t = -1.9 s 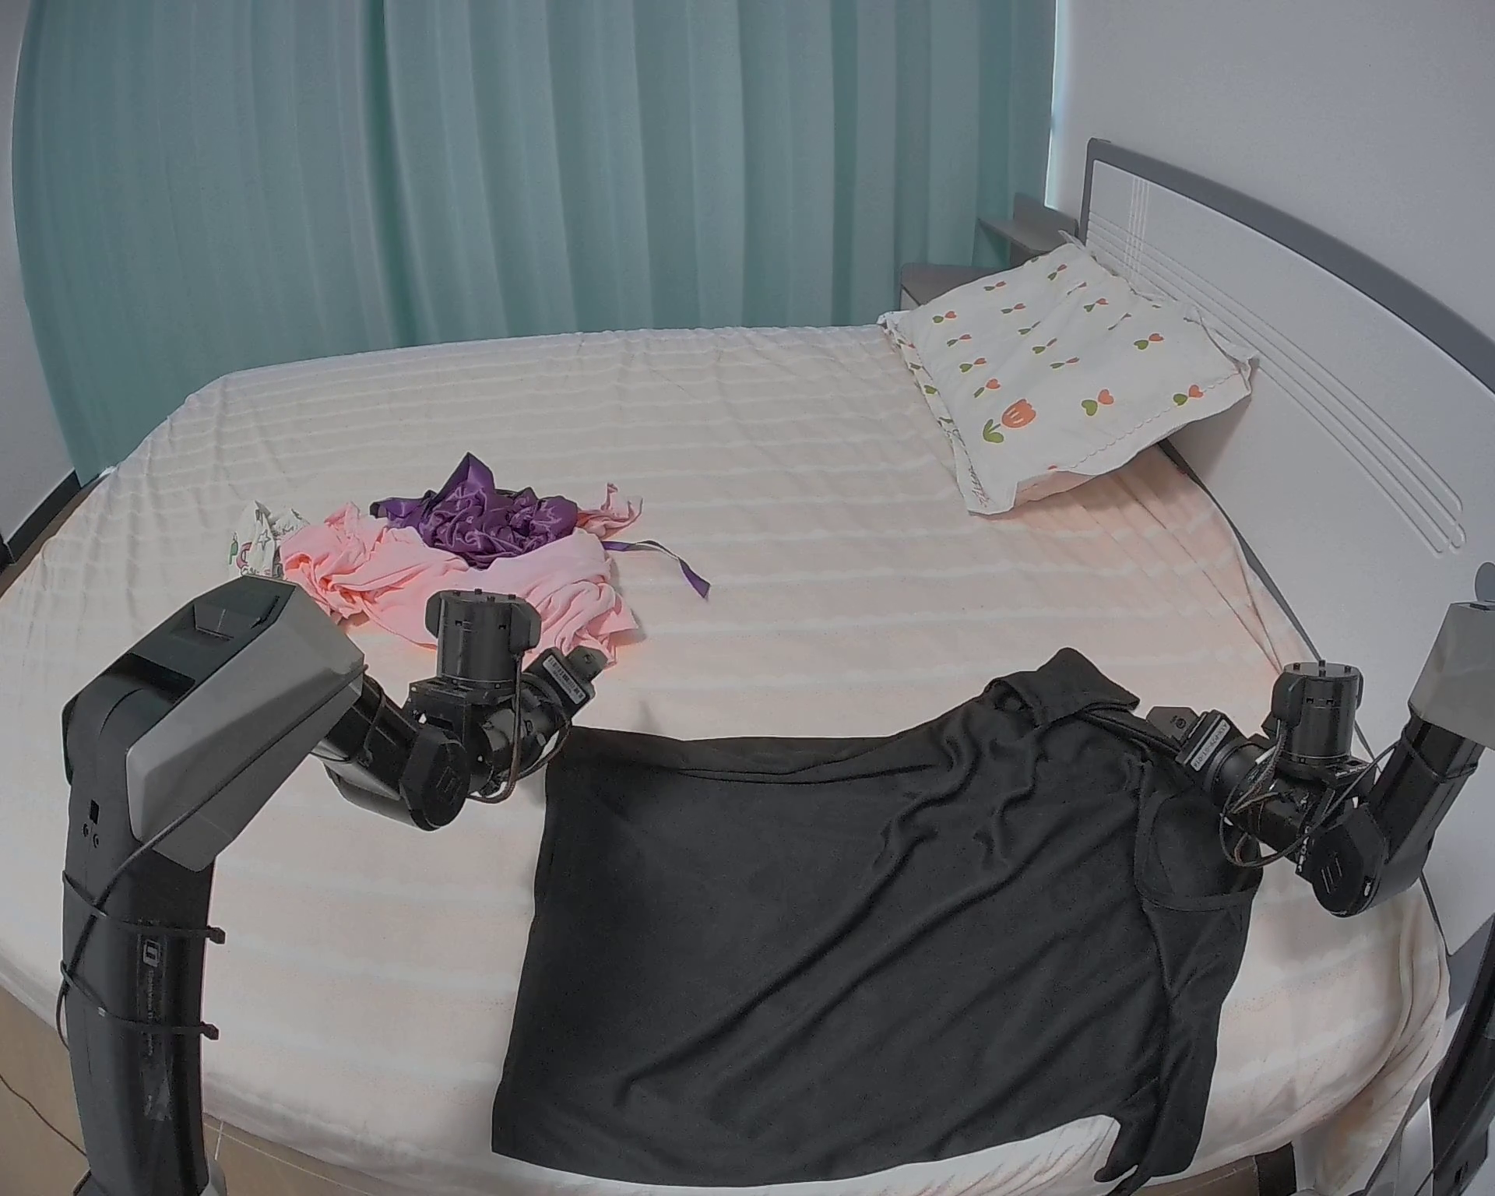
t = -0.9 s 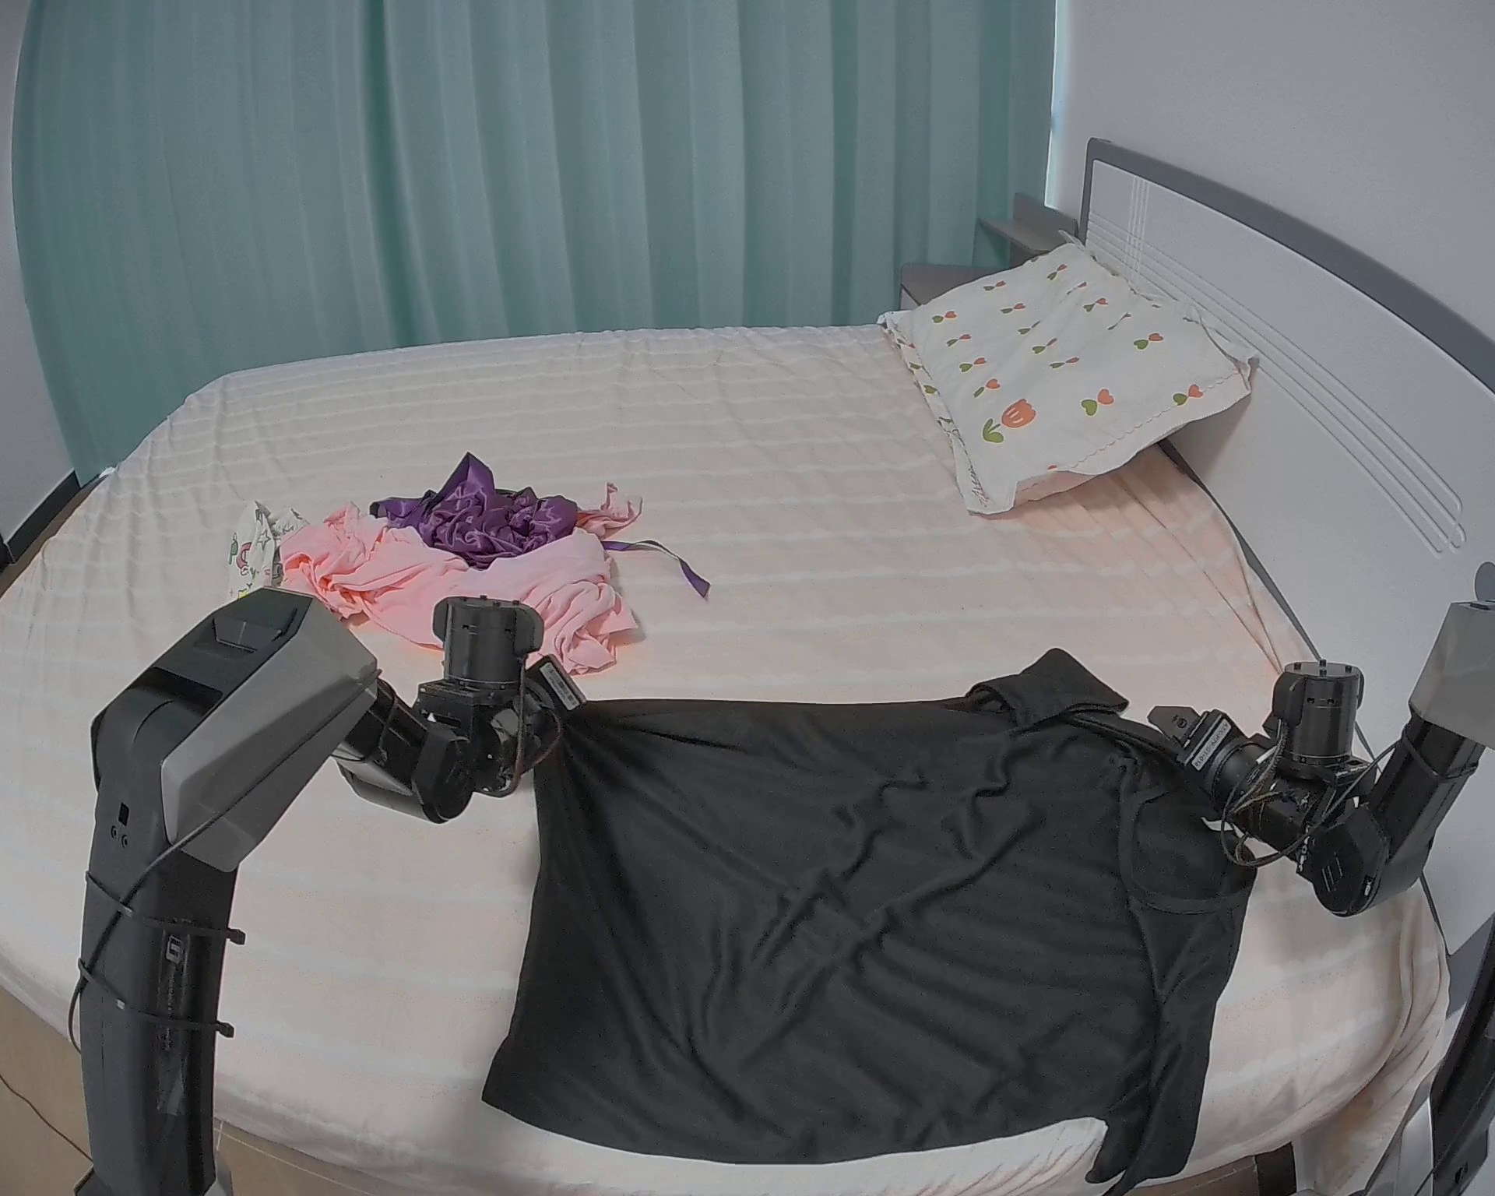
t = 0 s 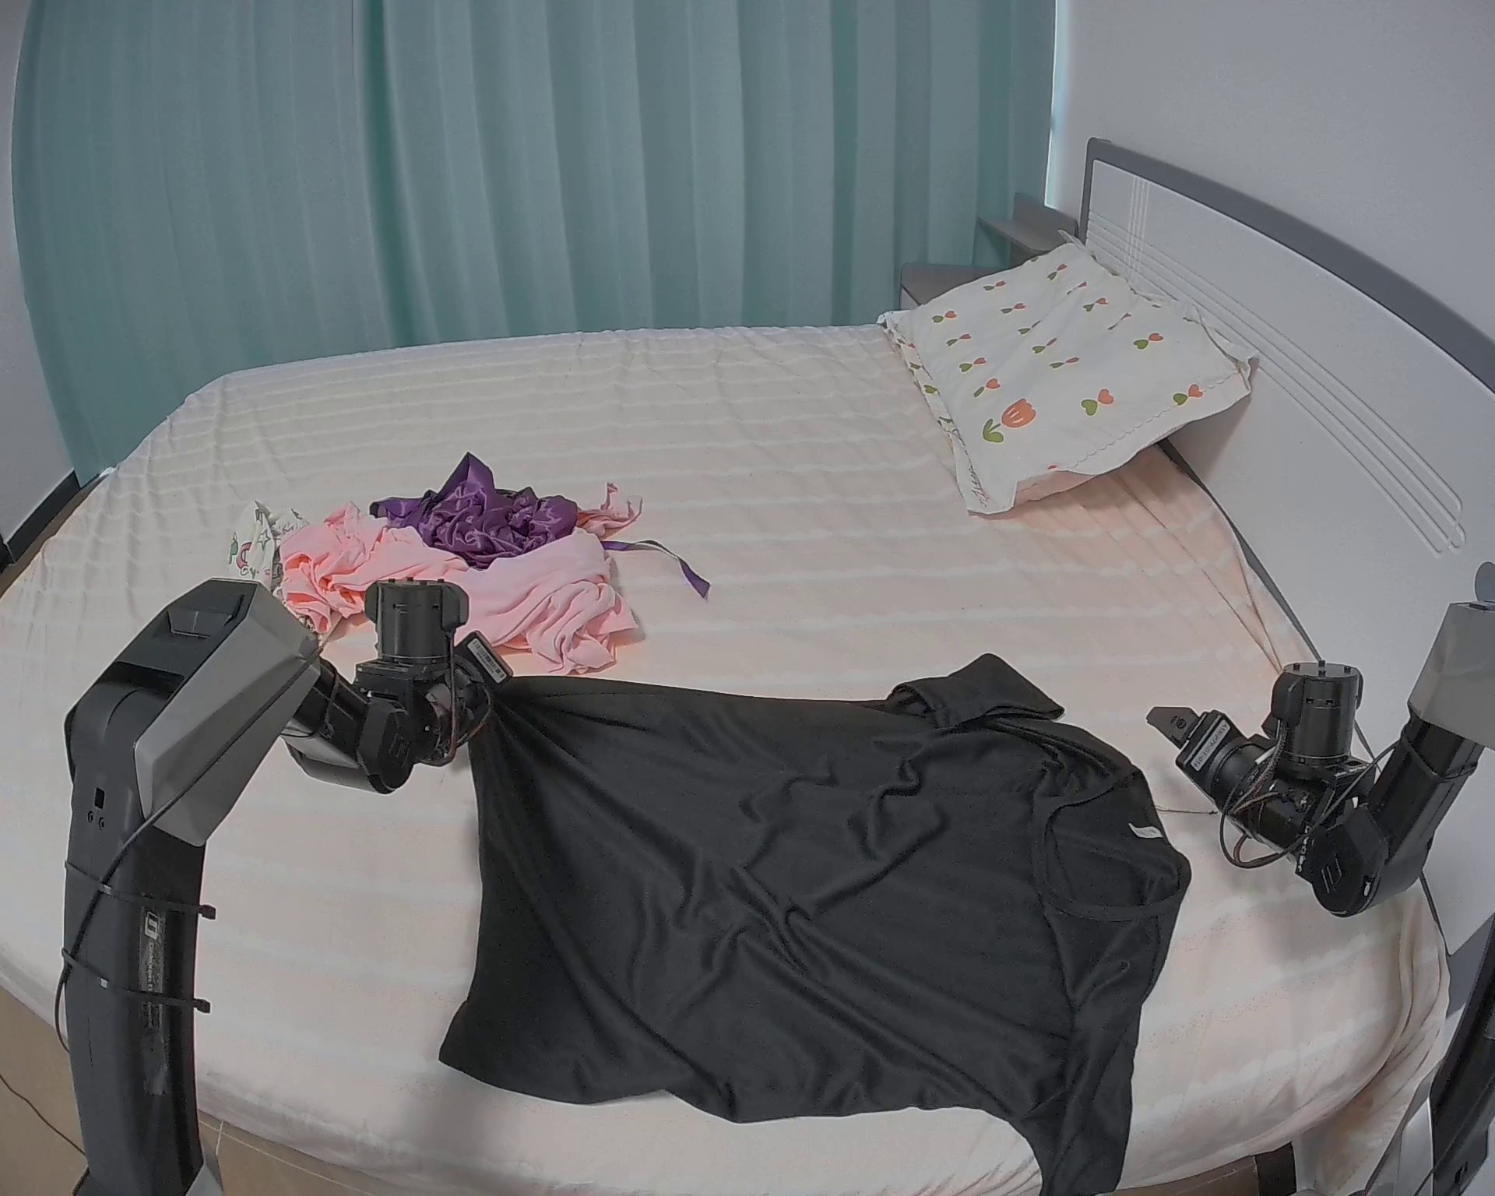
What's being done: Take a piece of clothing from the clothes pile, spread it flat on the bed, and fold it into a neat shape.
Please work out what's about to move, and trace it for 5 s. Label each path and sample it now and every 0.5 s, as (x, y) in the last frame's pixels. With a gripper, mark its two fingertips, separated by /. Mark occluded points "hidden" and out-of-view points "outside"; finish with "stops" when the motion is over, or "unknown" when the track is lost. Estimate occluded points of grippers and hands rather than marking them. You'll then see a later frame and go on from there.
black T-shirt: (813, 897) (797, 892) (798, 871) (800, 849) (800, 832) (797, 825) (789, 827) (781, 832) (781, 836) (793, 841) (797, 843)
robot's left gripper: (469, 678)/(474, 674) (445, 689)/(465, 670) (415, 689)/(482, 624) (431, 835)/(507, 763) (461, 983)/(546, 921) (462, 976)/(527, 929) (434, 995)/(439, 992) (382, 988)/(387, 984) (374, 1003)/(378, 999) (384, 1021)/(388, 1017) (373, 1005)/(377, 1001)
robot's right gripper: (1155, 715)/(1214, 778) (1155, 716)/(1215, 779) (1158, 718)/(1218, 781) (1160, 757)/(1225, 817) (1163, 806)/(1227, 862) (1159, 828)/(1225, 881) (1100, 892)/(1176, 931) (1049, 854)/(1126, 896) (1120, 871)/(1124, 873) (1200, 856)/(1203, 858) (1207, 837)/(1215, 843)

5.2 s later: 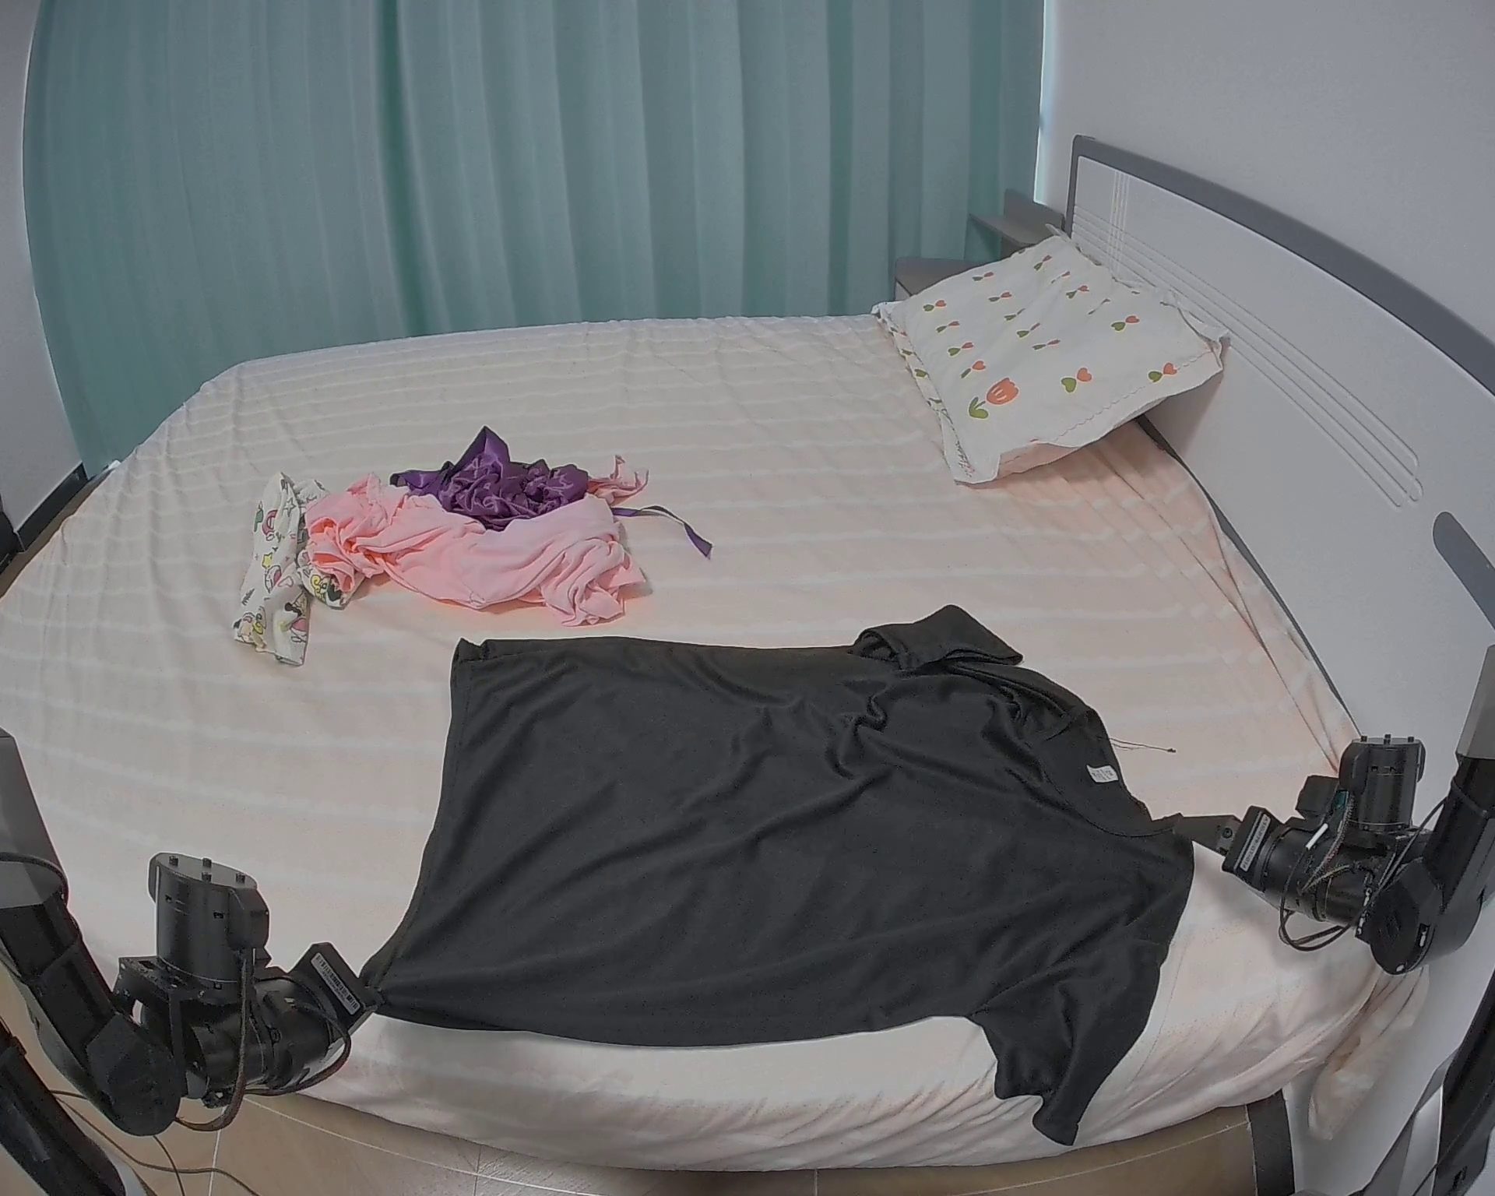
black T-shirt: (797, 843) (797, 843) (797, 843) (797, 844) (796, 850) (795, 862) (795, 870) stops
robot's left gripper: (374, 1002)/(378, 998) (376, 1002)/(380, 998) (384, 1004)/(388, 1000) (383, 1003)/(386, 1000) (382, 1004)/(386, 1000) (368, 1021)/(372, 1017) (360, 1057)/(364, 1054) (364, 1096)/(384, 1085) (335, 1095)/(417, 1045) (333, 1068)/(409, 1011) (334, 1068)/(411, 1011)
robot's right gripper: (1183, 823)/(1231, 858) (1138, 929)/(1203, 958) (1093, 1017)/(1172, 1027) (1073, 1015)/(1156, 1023) (1120, 1015)/(1124, 1015) (1154, 1030)/(1159, 1031) (1146, 1056)/(1151, 1055) (1139, 1064)/(1144, 1064) (1110, 1019)/(1193, 1020) (1119, 923)/(1196, 949) (1146, 922)/(1176, 940)

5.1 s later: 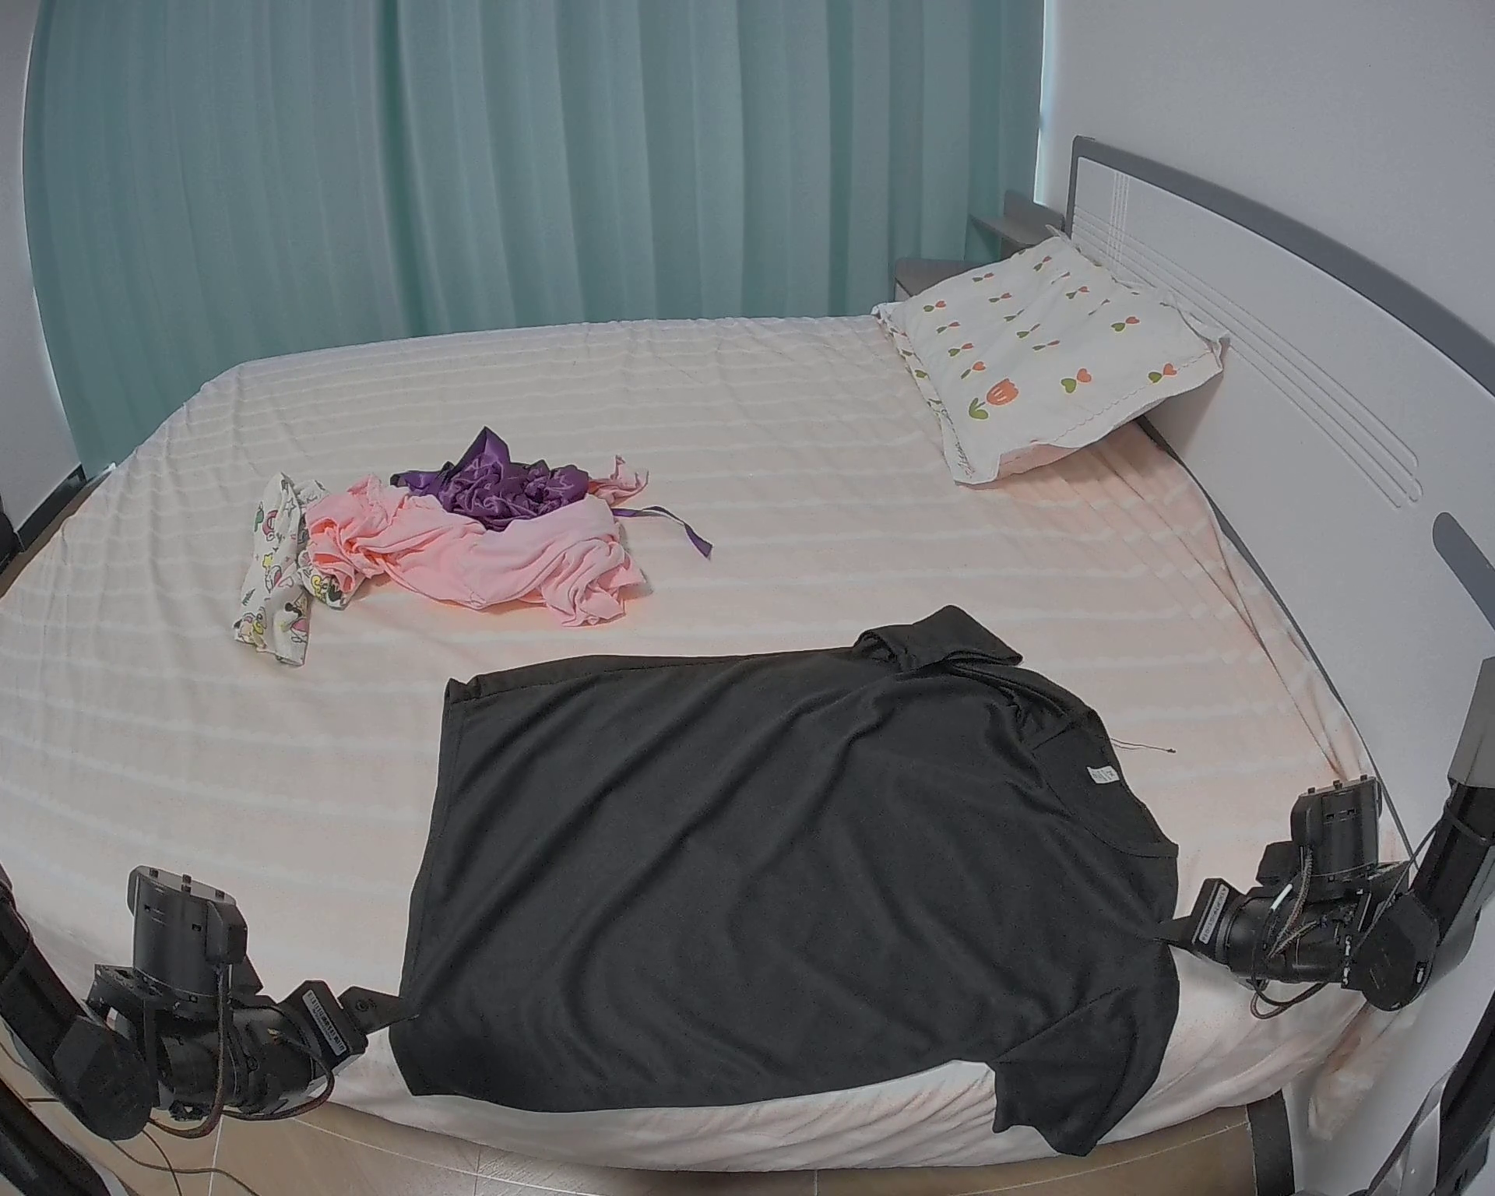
black T-shirt: (797, 878) (800, 878) (800, 878) (817, 880) (847, 894) (857, 922) (864, 944) stops
robot's right gripper: (1161, 927)/(1170, 933) (1195, 927)/(1198, 930) (1167, 902)/(1229, 949) (1165, 909)/(1227, 954) (1167, 903)/(1230, 949) (1183, 840)/(1244, 889) (1139, 773)/(1202, 825) (1016, 692)/(1080, 759) (943, 686)/(1010, 749) (951, 617)/(1011, 681) (962, 536)/(1014, 602)

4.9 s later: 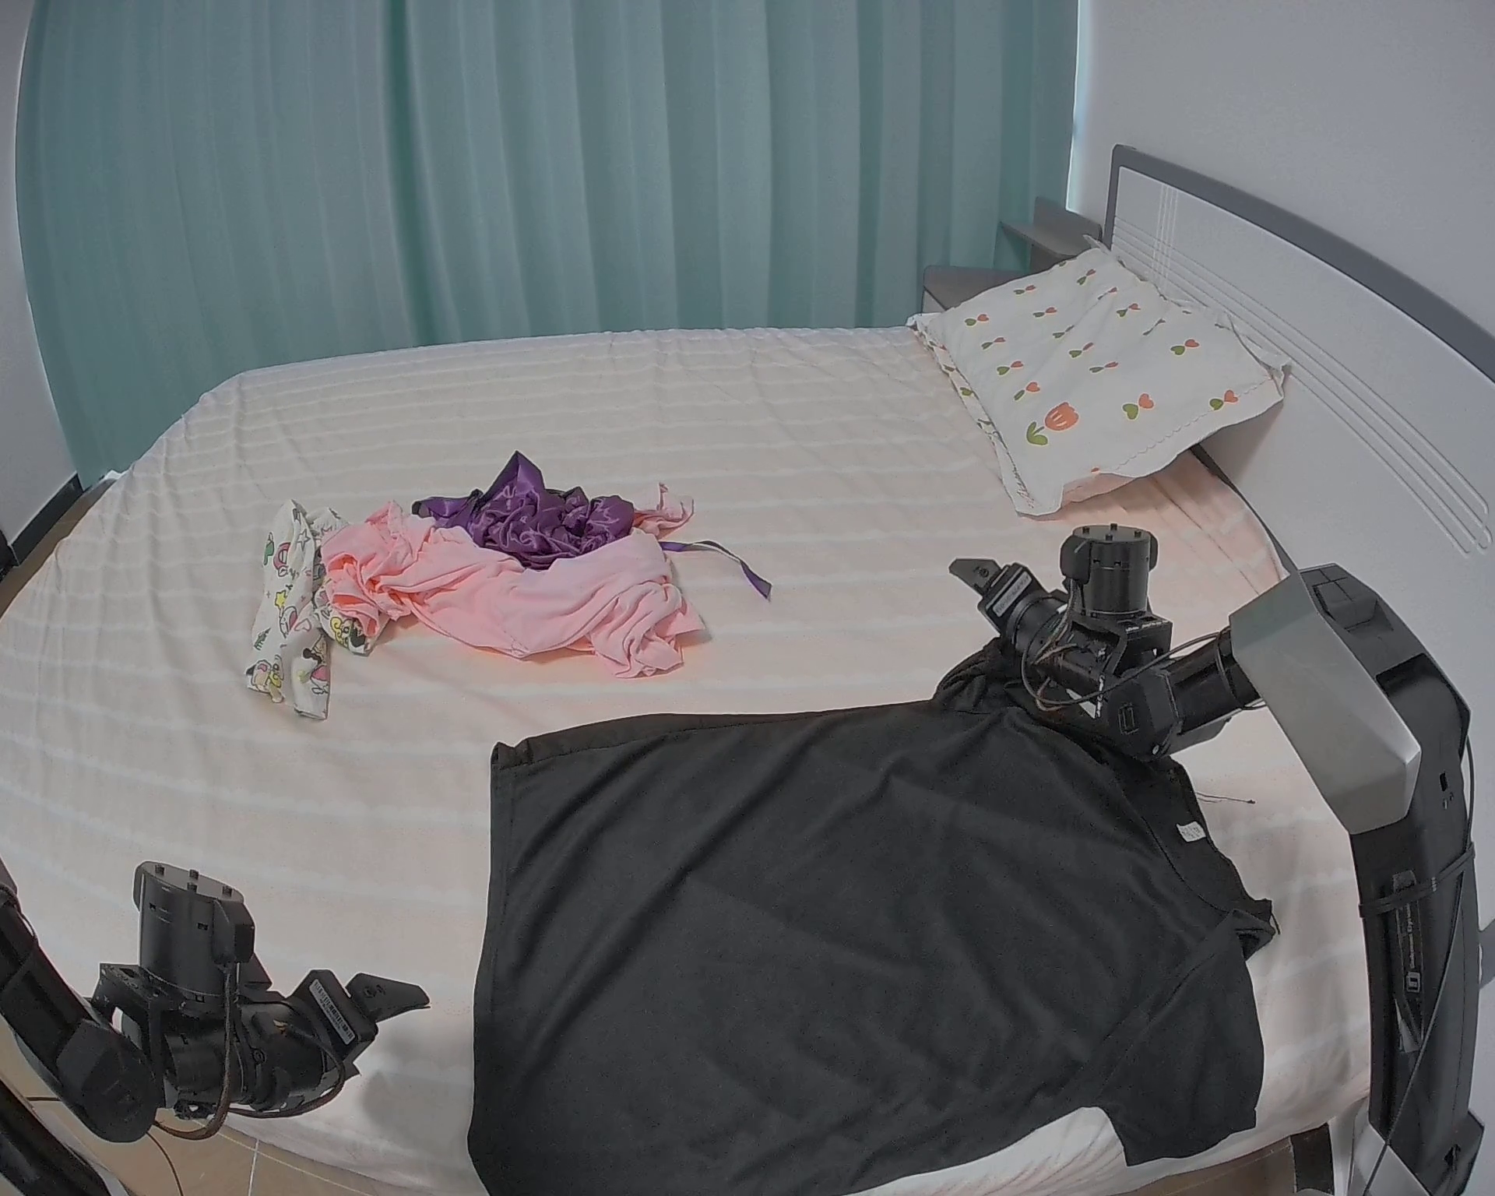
robot's left gripper: (357, 1068)/(425, 1000) (356, 1067)/(425, 999) (355, 1067)/(425, 999) (358, 1068)/(428, 1001) (360, 1070)/(431, 1004) (361, 1071)/(431, 1005) (364, 1070)/(430, 998) (366, 1066)/(430, 991) (371, 1067)/(432, 989) (373, 1047)/(431, 964) (369, 1003)/(426, 915)
robot's right gripper: (959, 566)/(1014, 631) (996, 567)/(1054, 622) (1035, 623)/(1095, 676) (1037, 665)/(1100, 717) (972, 651)/(1042, 692) (1073, 586)/(1134, 637) (1083, 657)/(1144, 701) (1080, 682)/(1149, 724) (1017, 701)/(1084, 758) (999, 688)/(1062, 750) (1036, 623)/(1090, 685)

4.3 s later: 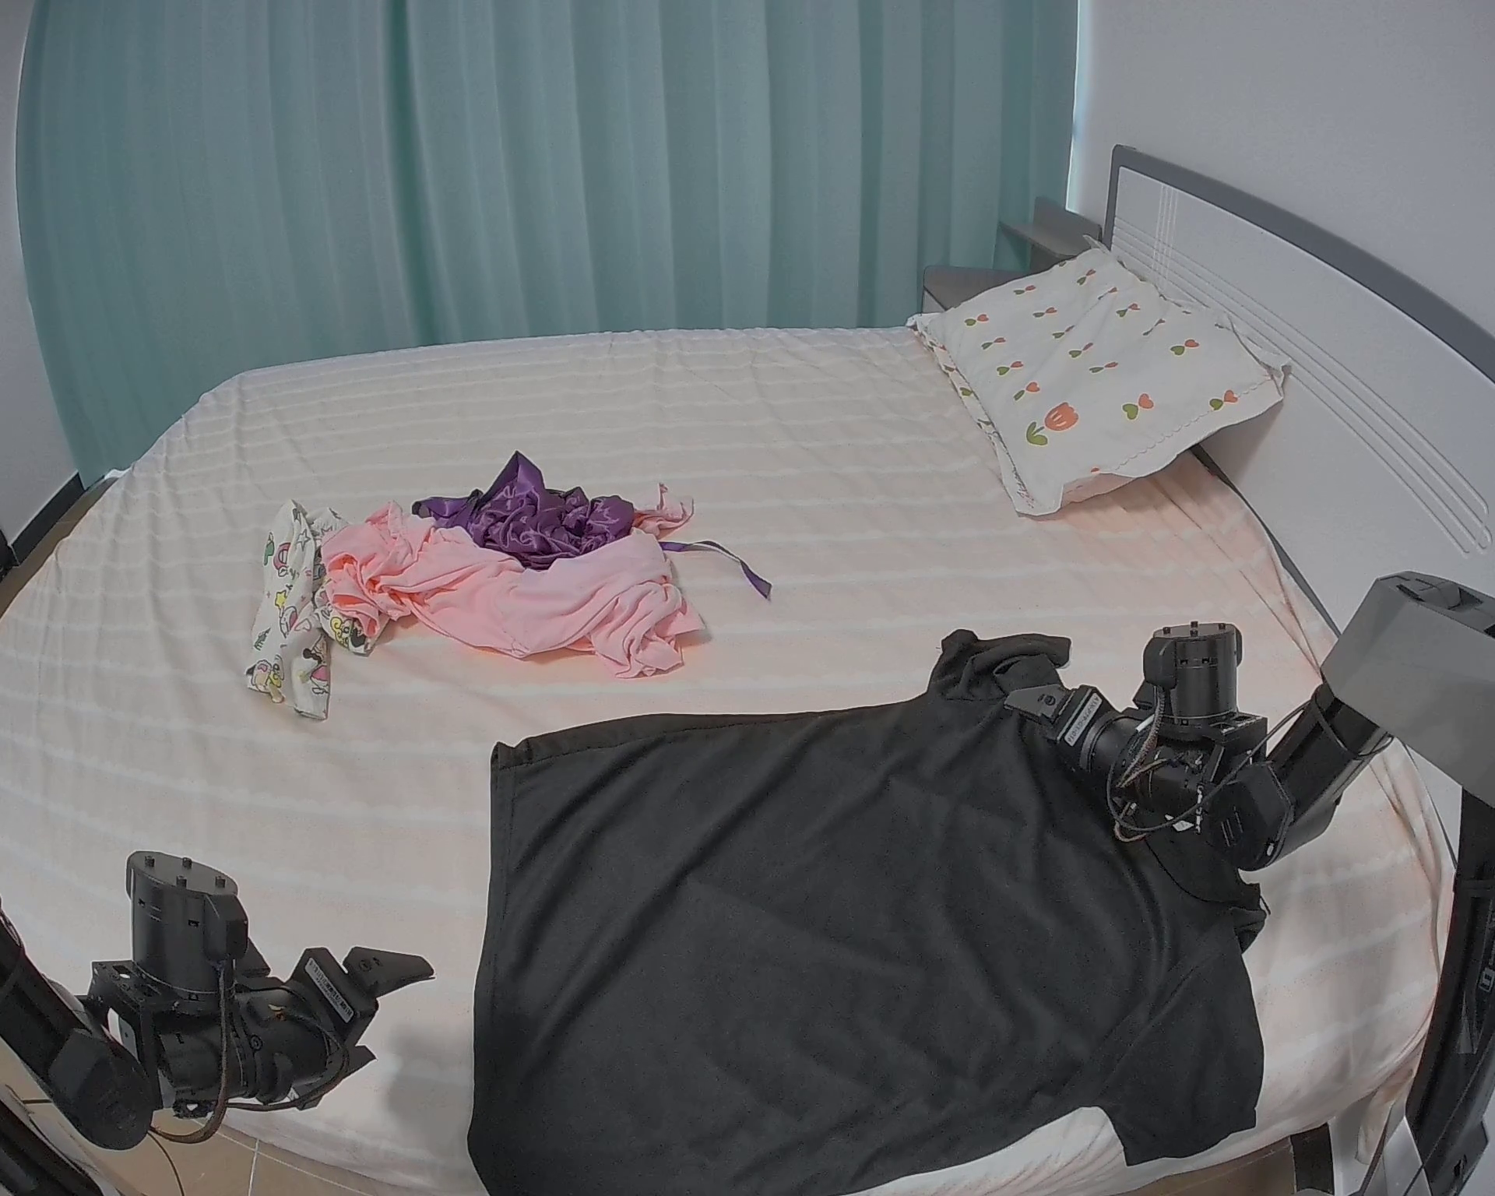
robot's left gripper: (373, 1054)/(430, 972) (372, 1039)/(429, 955) (374, 909)/(431, 816) (454, 806)/(518, 723) (499, 785)/(566, 711) (524, 753)/(550, 729) (518, 732)/(524, 727) (516, 710)/(521, 705) (510, 708)/(515, 703) stops
robot's right gripper: (1012, 700)/(1075, 763) (998, 647)/(1056, 709) (1090, 613)/(1140, 673) (1105, 635)/(1164, 683) (1082, 663)/(1148, 697) (1055, 672)/(1126, 697) (1069, 690)/(1111, 703) (1114, 657)/(1118, 659) (1070, 657)/(1124, 682) (1041, 677)/(1081, 691) (1083, 651)/(1087, 653)

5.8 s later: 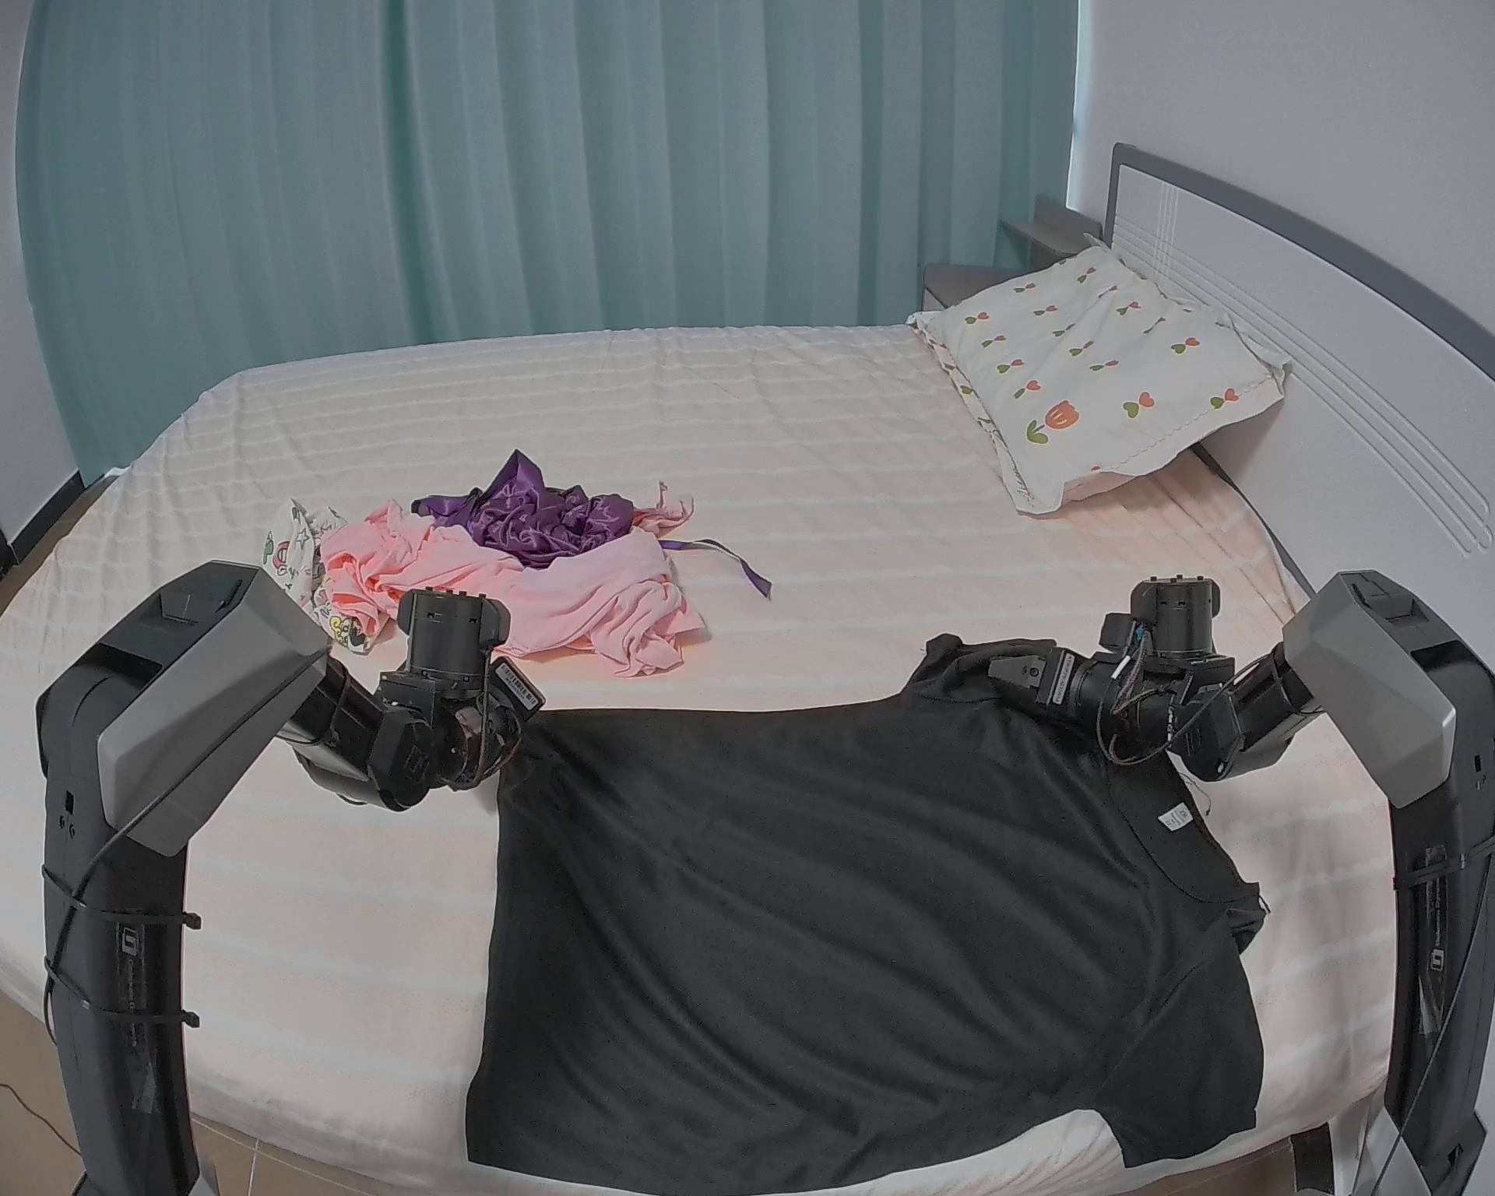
black T-shirt: (857, 927) (856, 924) (851, 910) (847, 896) (846, 890) (845, 893) (841, 906) (841, 899) (844, 864) (847, 837) (850, 811)
robot's left gripper: (499, 714)/(504, 709) (493, 712)/(498, 707) (495, 687)/(500, 682) (495, 686)/(500, 681) (485, 694)/(490, 689) (486, 691)/(490, 686) (461, 718)/(526, 652) (424, 743)/(497, 670) (429, 934)/(509, 857) (445, 1017)/(530, 946) (490, 1005)/(558, 951)
robot's right gripper: (999, 666)/(1058, 691) (1050, 664)/(1053, 665) (1095, 628)/(1098, 631) (1106, 615)/(1109, 618) (1124, 617)/(1128, 619) (1117, 605)/(1125, 611) (1096, 593)/(1154, 637) (1141, 626)/(1198, 689) (1199, 768)/(1246, 851) (1202, 803)/(1245, 885) (1199, 822)/(1246, 899)

